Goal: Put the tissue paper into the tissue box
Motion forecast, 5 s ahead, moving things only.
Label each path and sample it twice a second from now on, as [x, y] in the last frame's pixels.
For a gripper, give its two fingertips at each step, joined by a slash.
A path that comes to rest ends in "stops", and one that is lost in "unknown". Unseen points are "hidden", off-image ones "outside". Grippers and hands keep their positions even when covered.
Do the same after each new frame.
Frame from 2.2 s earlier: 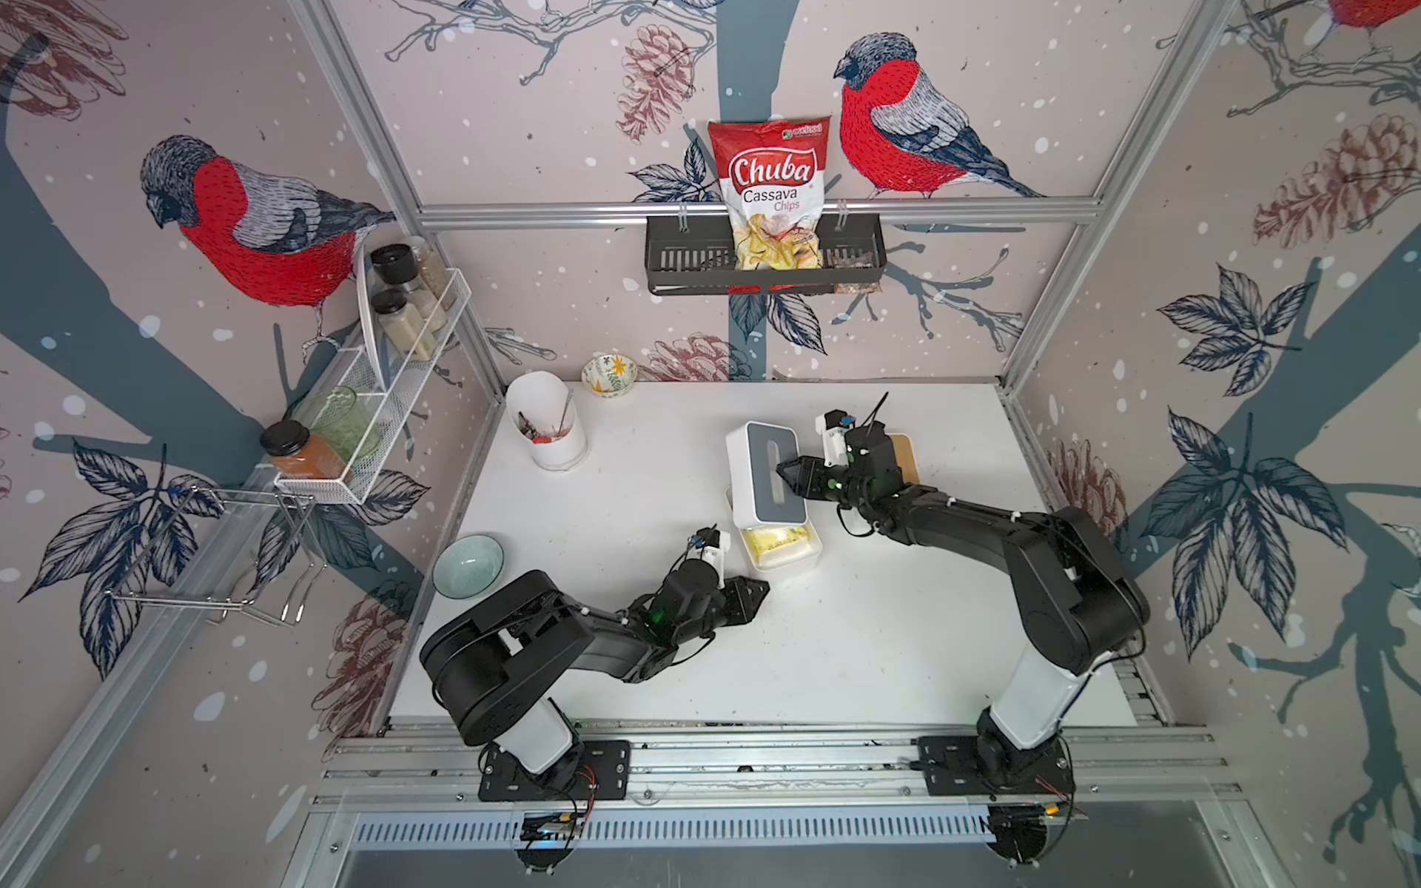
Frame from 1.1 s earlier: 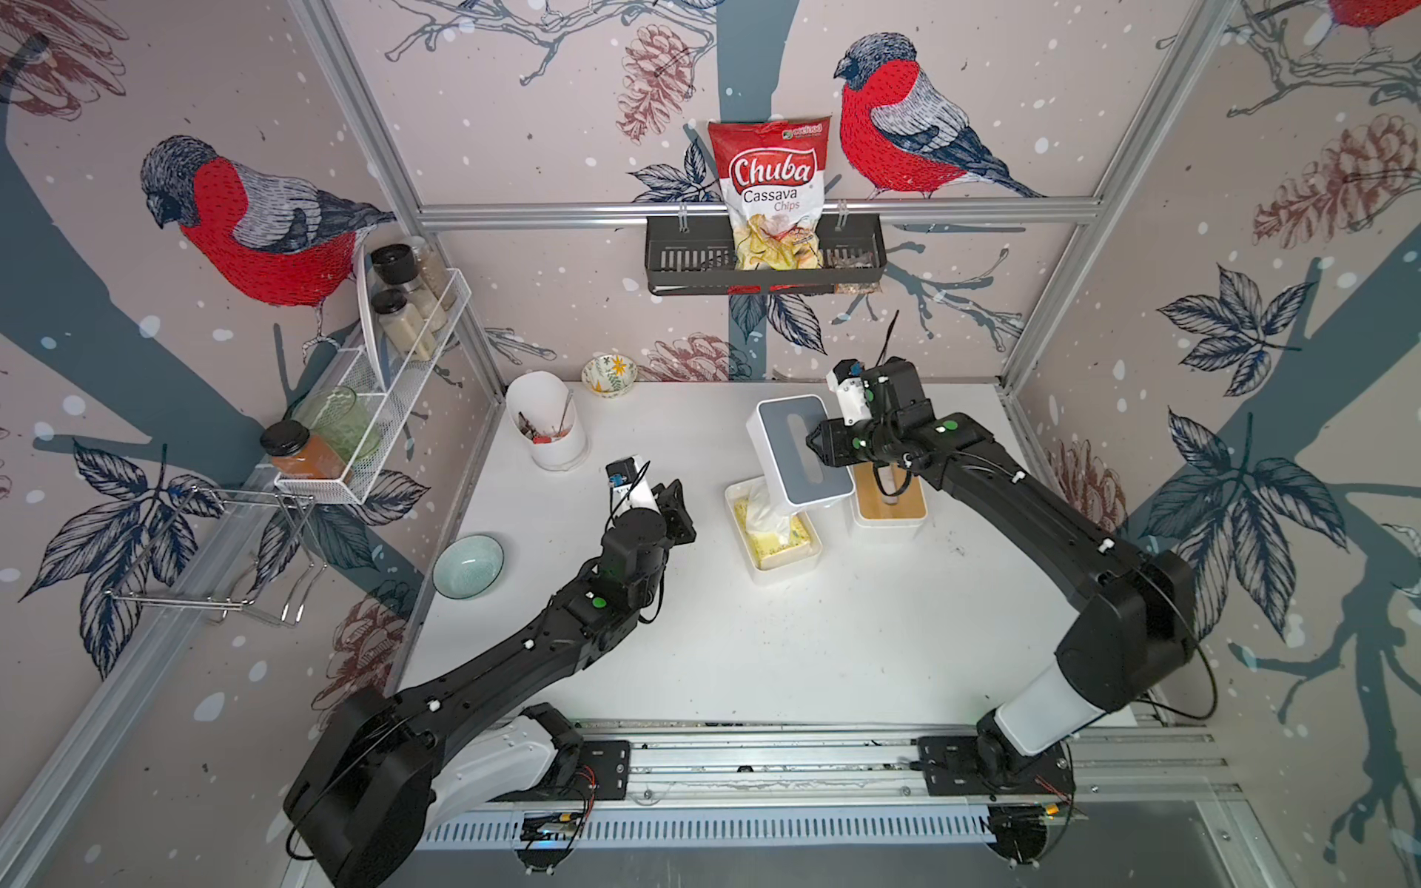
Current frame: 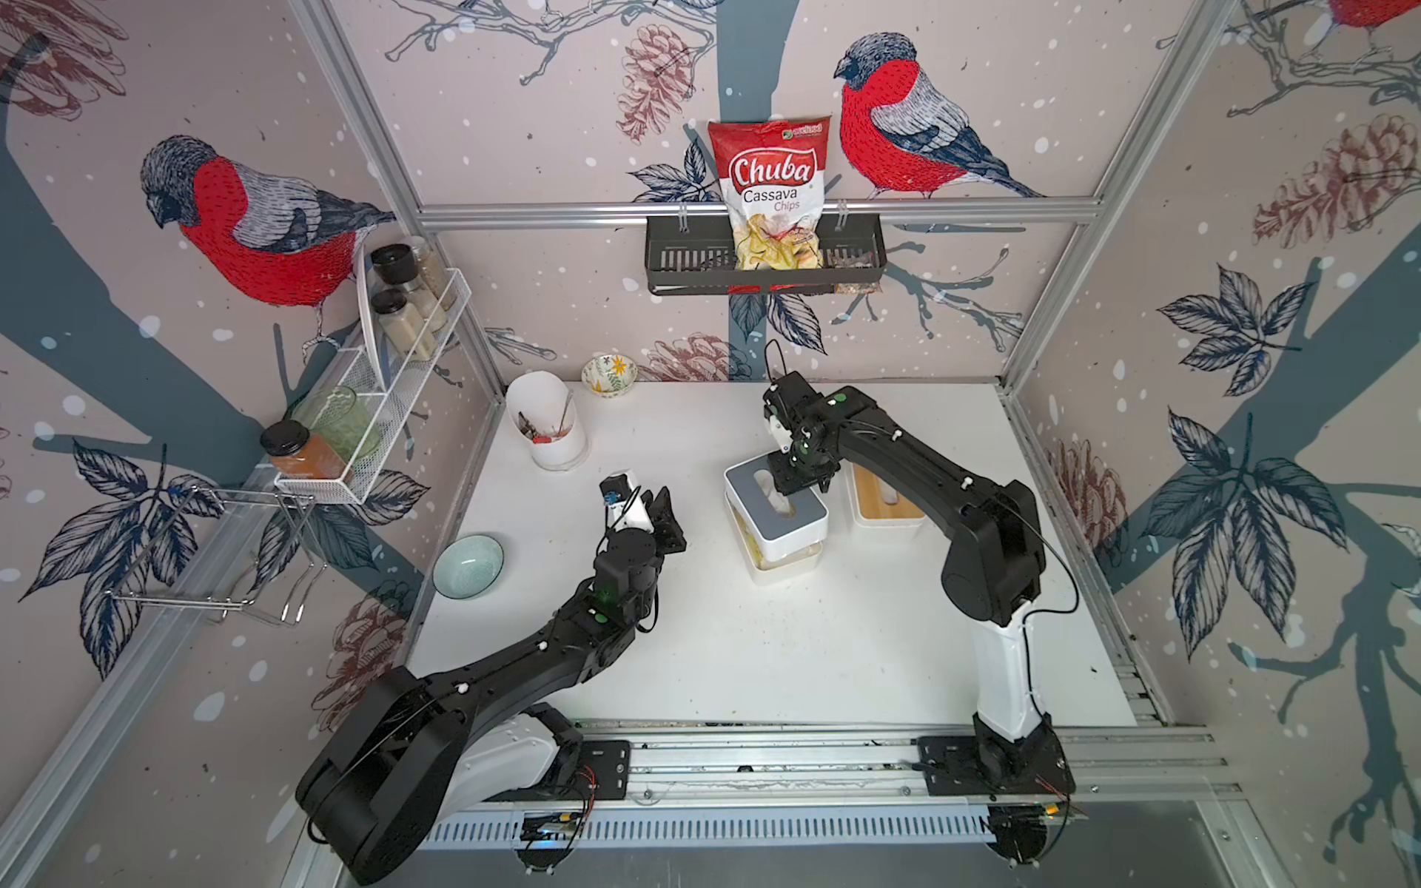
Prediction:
robot's left gripper: [651, 492]/[665, 490] [652, 494]/[666, 492] [653, 493]/[667, 490] [653, 493]/[667, 490] [656, 494]/[670, 492] [658, 494]/[672, 492] [659, 495]/[672, 493] [661, 495]/[674, 493] [662, 495]/[675, 493] [664, 495]/[678, 493] [679, 492]/[695, 491]

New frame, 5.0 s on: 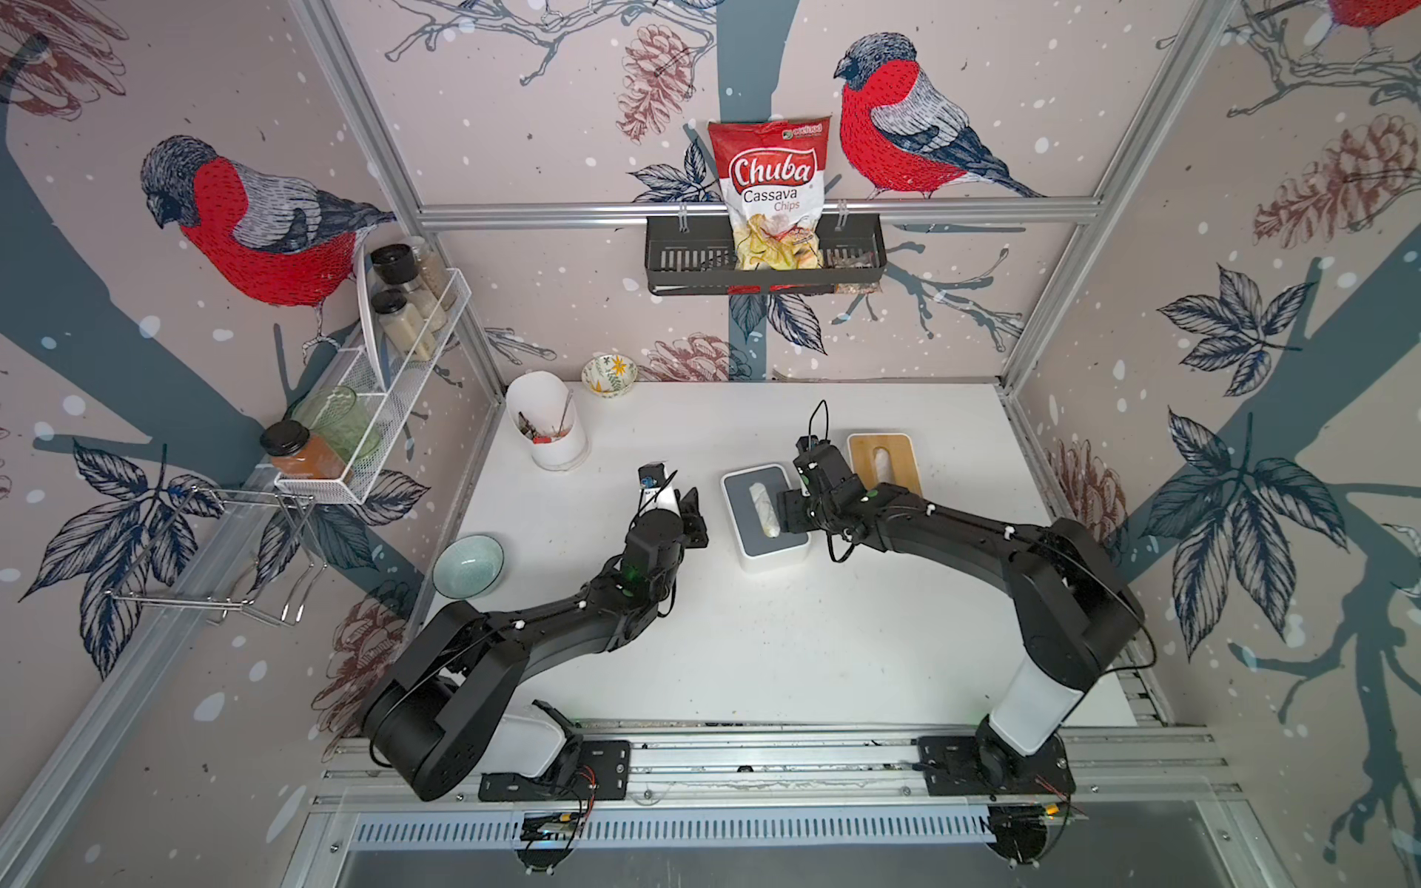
white tissue box cover with gray top: [766, 515] [766, 515] [771, 534] [773, 549] [760, 553] stops
yellow pack of white tissues: [766, 515] [766, 515] [771, 534] [771, 547] [760, 550] stops
robot's right gripper: [779, 506]/[815, 501] [768, 507]/[808, 501] [772, 524]/[797, 516] [786, 551]/[810, 539] [762, 553]/[790, 535] [764, 531]/[788, 520] [752, 547]/[766, 542] [759, 544]/[772, 540] [753, 543]/[766, 539] stops

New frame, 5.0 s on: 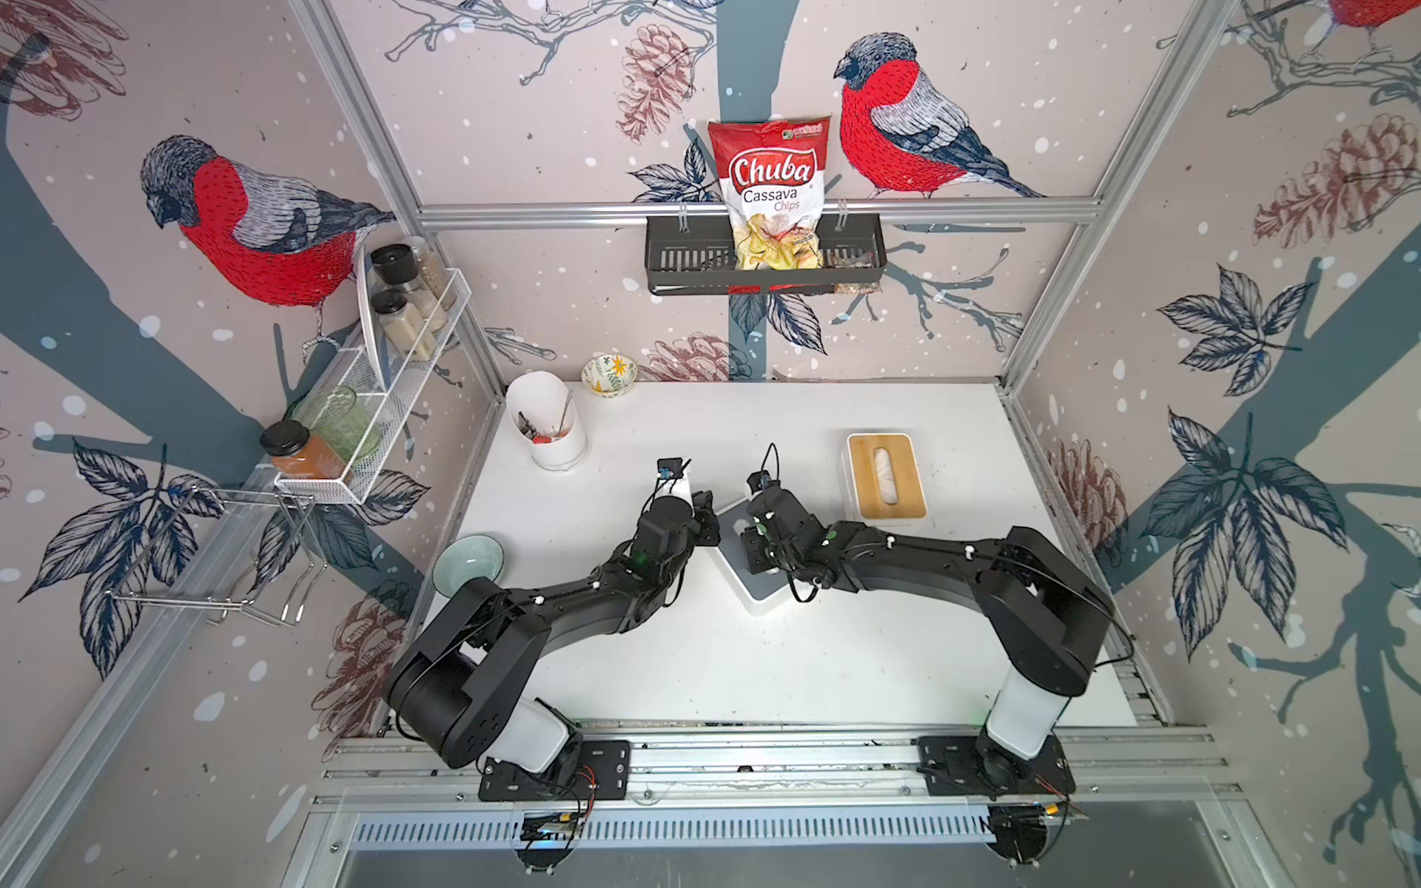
robot's right gripper: [744, 539]/[756, 536] [749, 542]/[756, 540] [757, 539]/[761, 538] [757, 542]/[764, 540] [755, 542]/[780, 535] [758, 555]/[772, 550] [767, 544]/[770, 543] [767, 564]/[788, 556] [756, 532]/[786, 521] [754, 545]/[764, 539] [765, 549]/[769, 546]

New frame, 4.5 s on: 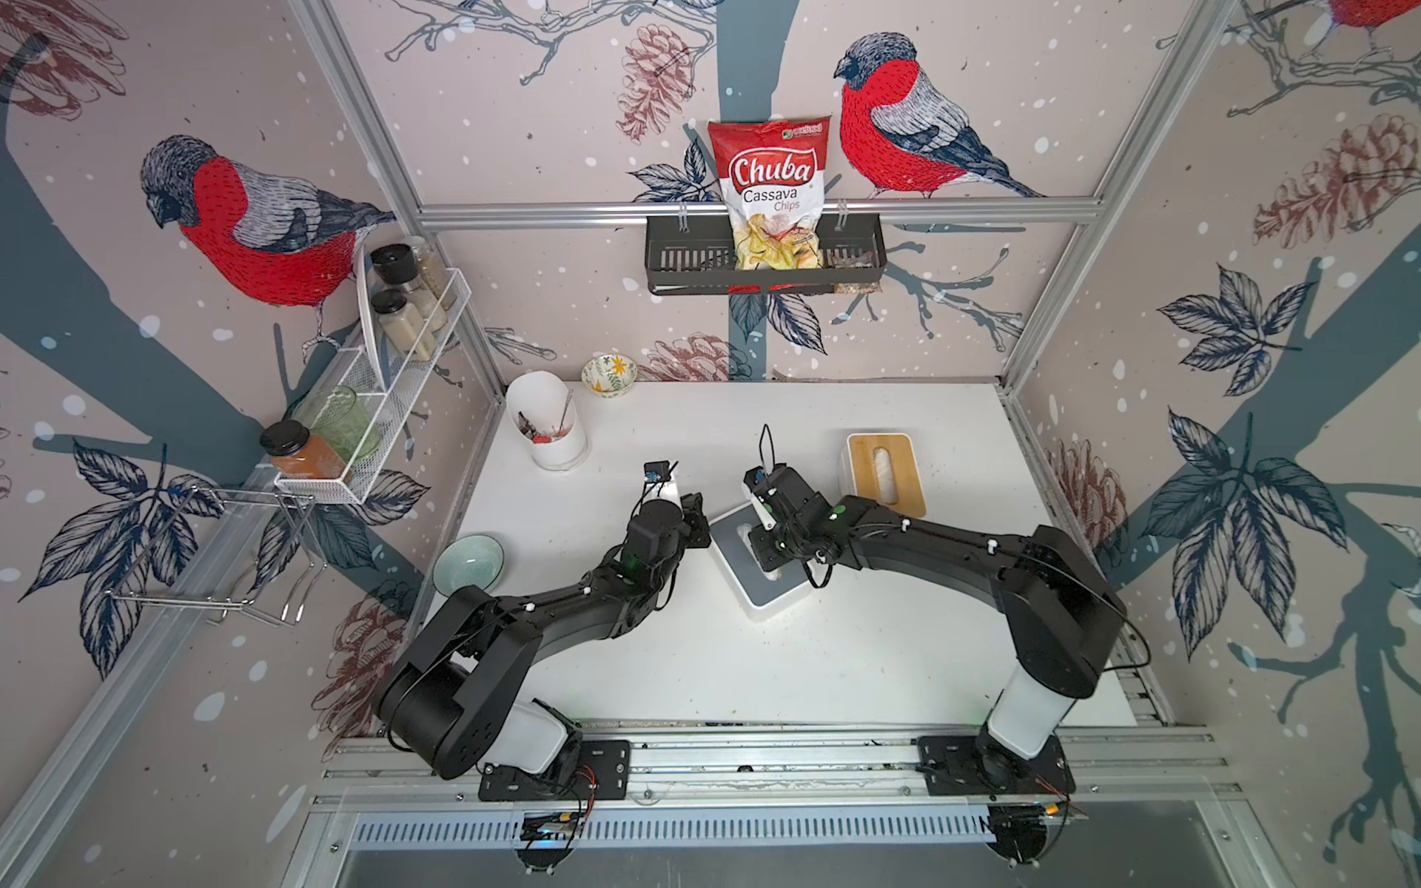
robot's right gripper: [754, 545]/[764, 539] [765, 549]/[769, 546] [781, 560]/[782, 560] [762, 546]/[790, 532] [750, 550]/[770, 535] [761, 543]/[767, 538] [765, 541]/[784, 529] [756, 537]/[780, 521] [747, 571]/[763, 559] [769, 533]/[788, 523] [810, 544]/[832, 536]

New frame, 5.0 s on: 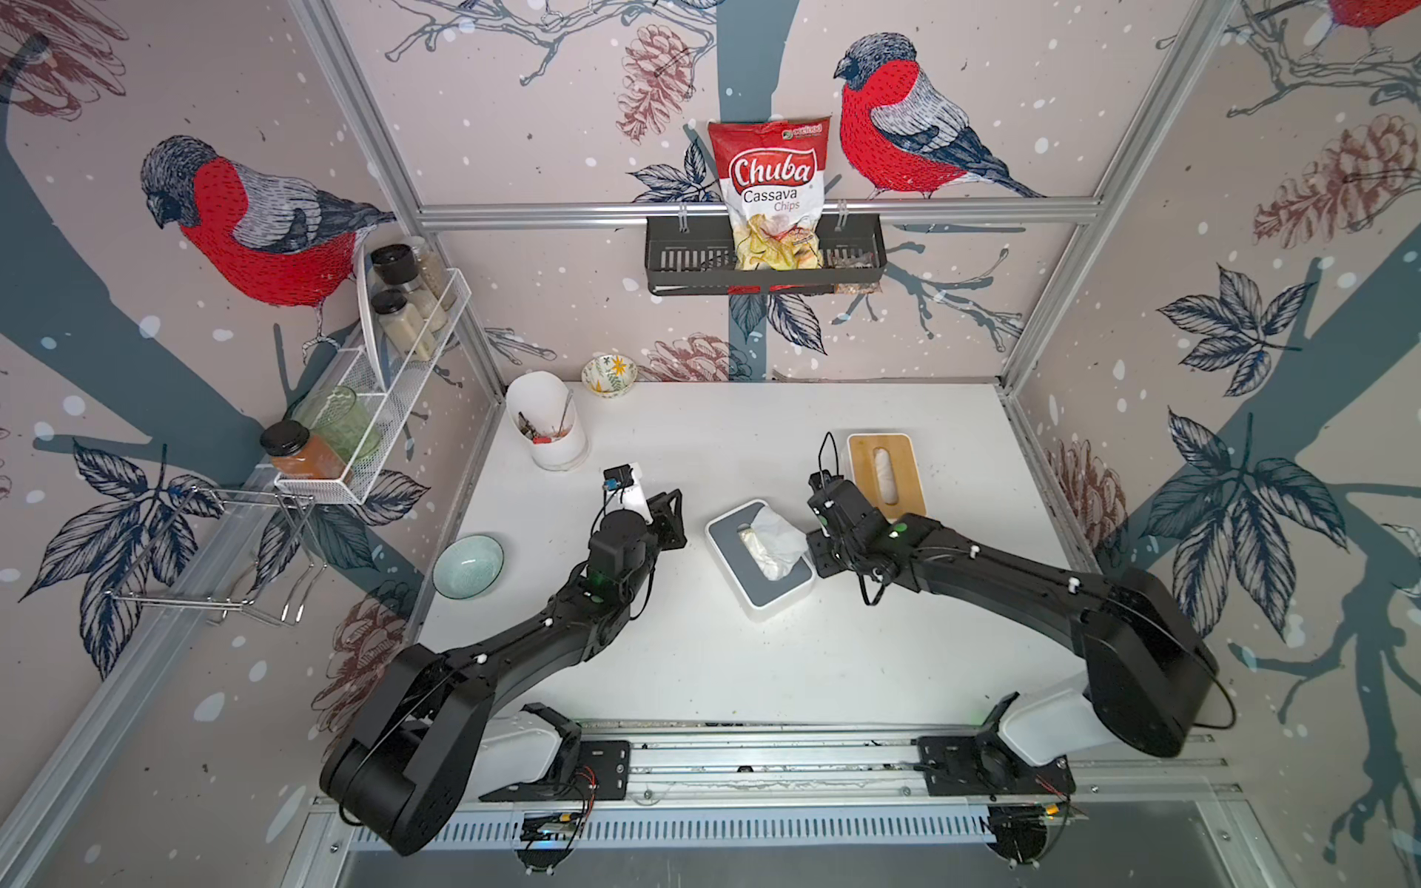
white tissue box cover with gray top: [759, 557] [759, 557] [759, 557] [746, 562] [729, 563] [724, 562] [716, 549] [703, 536] [690, 527] [684, 514] [682, 508]
yellow pack of white tissues: [764, 553] [764, 553] [764, 553] [750, 557] [734, 561] [727, 560] [719, 547] [706, 534] [692, 527] [684, 514] [682, 508]
robot's left gripper: [667, 495]/[679, 492] [672, 546]/[693, 543] [683, 575]/[707, 570] [679, 560]/[703, 554] [669, 557]/[693, 550] [667, 552]/[692, 545] [672, 545]/[697, 539] [666, 519]/[690, 513] [638, 511]/[663, 504] [629, 518]/[654, 512] [625, 516]/[650, 509]
robot's right gripper: [812, 546]/[835, 538] [815, 574]/[848, 565] [802, 579]/[833, 570] [772, 580]/[795, 571] [743, 592]/[770, 577] [760, 616]/[794, 595] [744, 599]/[778, 578] [723, 593]/[754, 572] [700, 581]/[730, 560] [694, 563]/[723, 545] [685, 559]/[715, 541]

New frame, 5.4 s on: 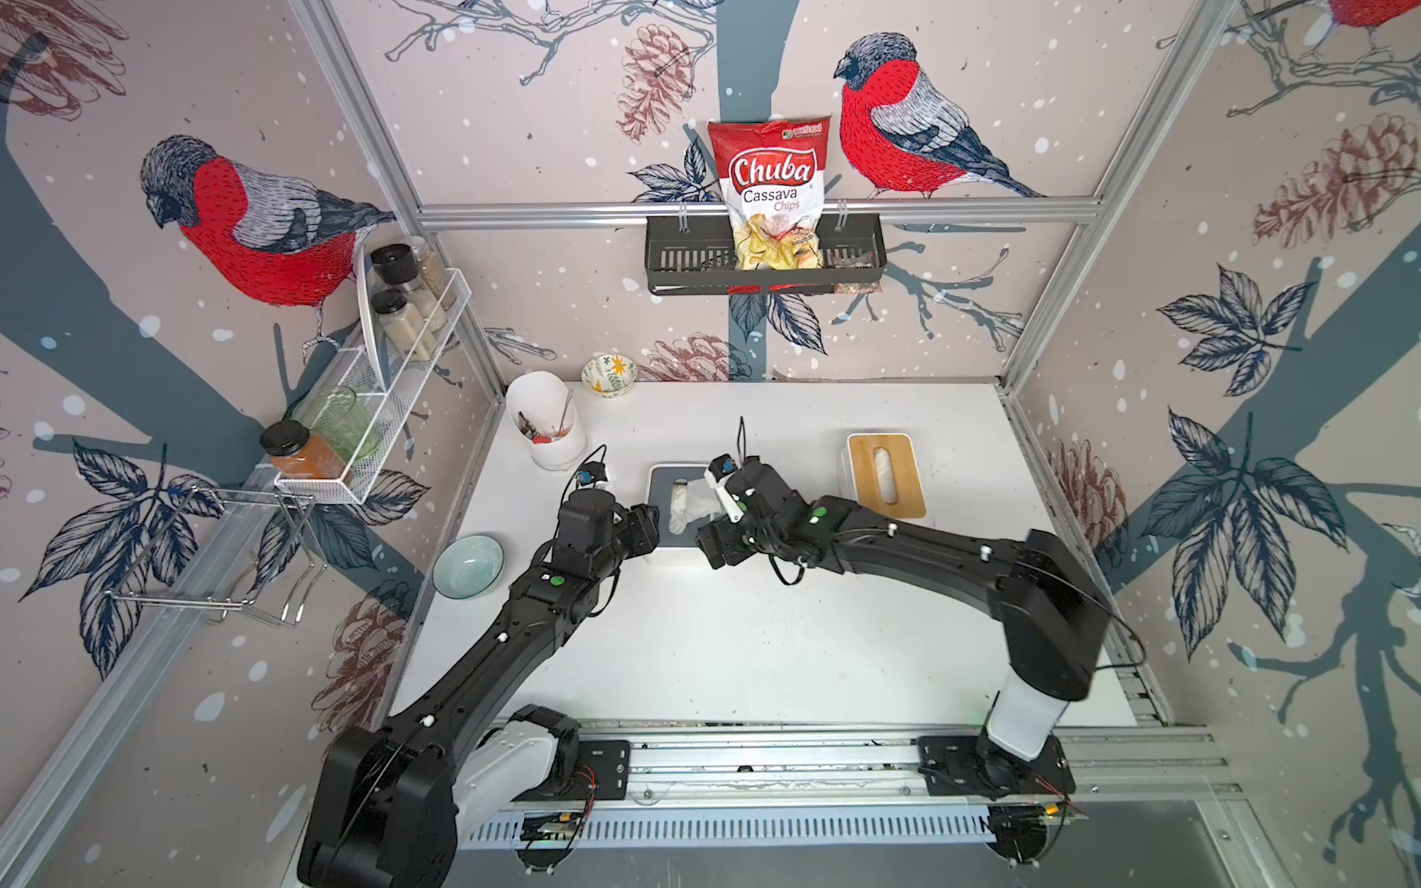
white tissue box with wooden top: [884, 482] [884, 482] [884, 482] [884, 482] [884, 482] [884, 482] [853, 490] [819, 511] [811, 526] stops
robot's left gripper: [633, 516]/[657, 509] [688, 494]/[712, 490] [749, 490]/[772, 492] [754, 495]/[778, 500] [753, 493]/[777, 498] [753, 494]/[777, 499] [751, 493]/[776, 498] stops
robot's right gripper: [697, 540]/[738, 518] [844, 471]/[897, 470] [932, 467]/[984, 485] [922, 464]/[973, 481] [905, 463]/[955, 474] [891, 473]/[935, 478] [867, 481]/[893, 481] [825, 507]/[850, 503] [806, 529]/[843, 521] stops

